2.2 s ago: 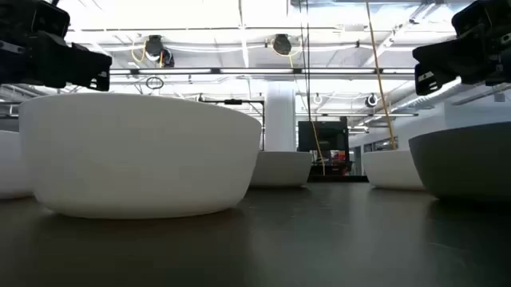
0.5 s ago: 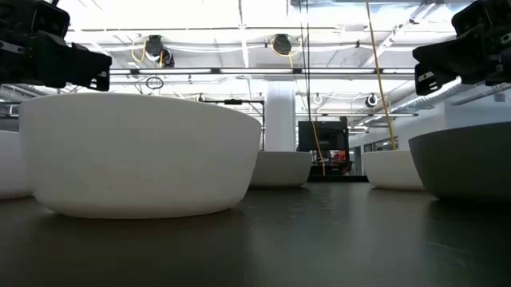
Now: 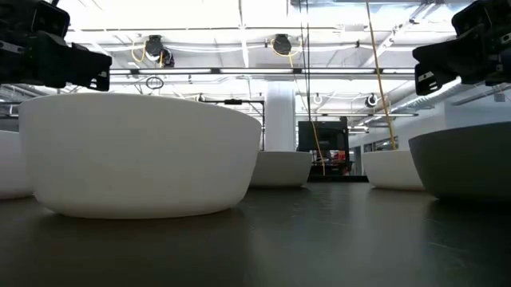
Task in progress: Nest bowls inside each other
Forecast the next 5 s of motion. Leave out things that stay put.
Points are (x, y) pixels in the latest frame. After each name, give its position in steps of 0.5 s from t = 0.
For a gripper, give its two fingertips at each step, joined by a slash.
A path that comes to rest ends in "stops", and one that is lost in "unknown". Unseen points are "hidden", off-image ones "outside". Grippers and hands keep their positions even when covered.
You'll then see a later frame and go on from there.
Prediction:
left gripper: (112, 57)/(110, 64) (112, 57)/(110, 64) (112, 57)/(110, 64) (112, 57)/(110, 64) (112, 56)/(110, 63) (113, 47)/(111, 55) (114, 43)/(112, 51) (126, 49)/(126, 53) (134, 31)/(134, 36) (134, 34)/(134, 39) (132, 38)/(132, 44)
right gripper: (413, 50)/(414, 57) (413, 50)/(414, 57) (413, 50)/(414, 57) (413, 50)/(414, 57) (413, 50)/(414, 57) (415, 30)/(416, 38) (418, 6)/(418, 13) (389, 53)/(390, 58) (394, 85)/(396, 90) (402, 114)/(406, 117) (407, 139)/(413, 142)

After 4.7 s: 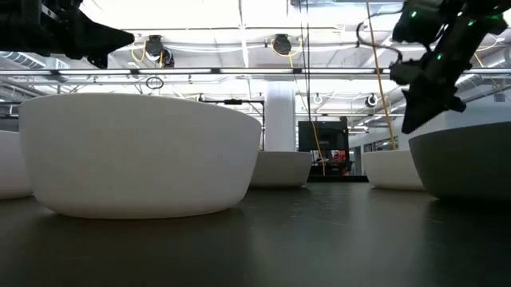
white bowl: (403, 170) (403, 170) (403, 170) (403, 170) (403, 170) (403, 170) (395, 170) (370, 135) (358, 97) (369, 68) (350, 58)
left gripper: (133, 35)/(133, 41) (131, 41)/(131, 45) (131, 43)/(131, 47) (131, 44)/(131, 49) stops
right gripper: (402, 131)/(407, 134) (410, 145)/(417, 147) (405, 143)/(423, 149) (405, 147)/(430, 154) (415, 161)/(438, 165) (417, 166)/(432, 167) (417, 165)/(424, 166) (394, 134)/(399, 135) (380, 100)/(385, 102) (389, 73)/(393, 76) (369, 65)/(373, 69)

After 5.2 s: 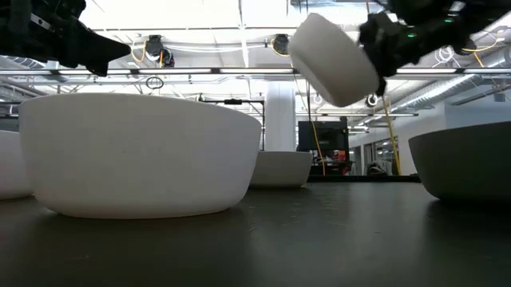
white bowl: (334, 60) (294, 81) (280, 115) (284, 138) (299, 149) (301, 150) (302, 163) stops
light gray bowl: (275, 170) (275, 170) (275, 170) (285, 170) (298, 170) stops
left gripper: (130, 48)/(130, 53) (129, 47)/(129, 53) (128, 49)/(128, 55) (128, 51)/(128, 56) (128, 52)/(128, 57) (127, 55)/(127, 61) (127, 55)/(127, 61) (127, 54)/(127, 60) (127, 51)/(127, 57) (127, 45)/(127, 51) (128, 38)/(128, 43)
right gripper: (354, 66)/(357, 70) (317, 84)/(322, 88) (301, 117)/(306, 119) (300, 137)/(305, 139) (309, 148)/(314, 149) (312, 149)/(317, 150) (312, 163)/(322, 163) (297, 149)/(313, 153) (295, 93)/(299, 103) (333, 34)/(333, 46) (378, 33)/(379, 37)

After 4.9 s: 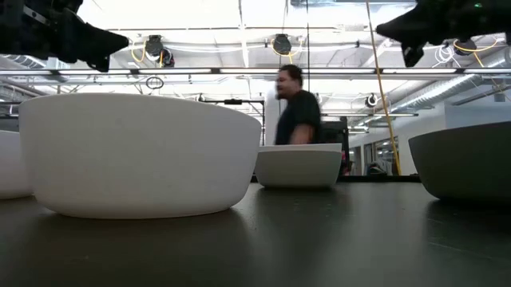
left gripper: (128, 39)/(128, 45) (129, 33)/(129, 38) (133, 18)/(133, 24) (129, 0)/(130, 2) (128, 52)/(134, 50) (127, 103)/(139, 98) (125, 141)/(142, 135) (125, 154)/(145, 149) (139, 145)/(152, 141) (153, 136)/(158, 133) (149, 106)/(153, 103)
right gripper: (376, 27)/(377, 32) (385, 54)/(386, 59) (384, 68)/(386, 73) (384, 73)/(386, 78) (384, 79)/(386, 84) (384, 86)/(386, 90) (384, 91)/(386, 96) (384, 94)/(386, 99) stops

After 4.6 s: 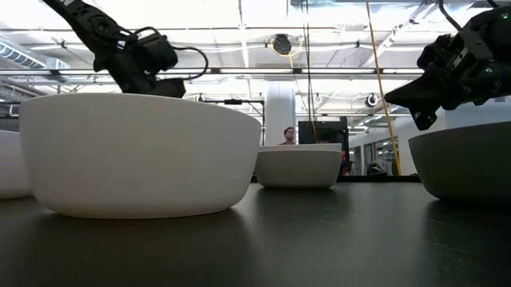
white bowl: (298, 163) (298, 163) (298, 163) (298, 163) (298, 163) (298, 163) (298, 163) (294, 162) (284, 161) stops
light gray bowl: (298, 170) (298, 170) (298, 170) (298, 170) (298, 170) (298, 170) (298, 170) (294, 170) (284, 169) stops
black bowl: hidden hidden (159, 58) (178, 50) (215, 32) (255, 57) (297, 92) (286, 126) (280, 142) (281, 146) (283, 148)
left gripper: (156, 134)/(160, 132) (147, 99)/(151, 96) (140, 73)/(143, 69) (160, 68)/(163, 64) (197, 51)/(199, 47) (235, 71)/(238, 66) (272, 99)/(276, 96) (262, 127)/(266, 126) (253, 142)/(259, 140) (257, 140)/(264, 137) (265, 134)/(272, 129)

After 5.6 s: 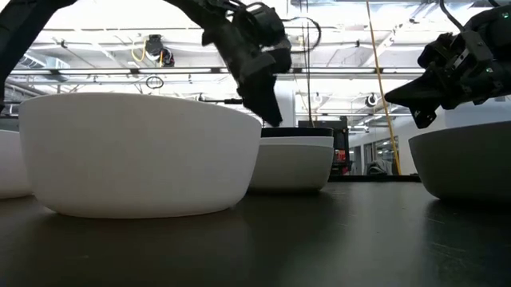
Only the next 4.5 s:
left gripper: (274, 127)/(282, 120) (252, 21)/(254, 20) (179, 39)/(175, 24) (148, 70)/(145, 61) (132, 96)/(129, 100) (131, 88)/(130, 93) stops
right gripper: (384, 95)/(386, 100) (385, 96)/(387, 102) (384, 88)/(386, 94) (387, 55)/(384, 68) (392, 16)/(382, 37) (418, 0)/(429, 7) (463, 68)/(508, 64) (487, 108)/(509, 104) (499, 139)/(509, 136) (502, 158)/(509, 155)

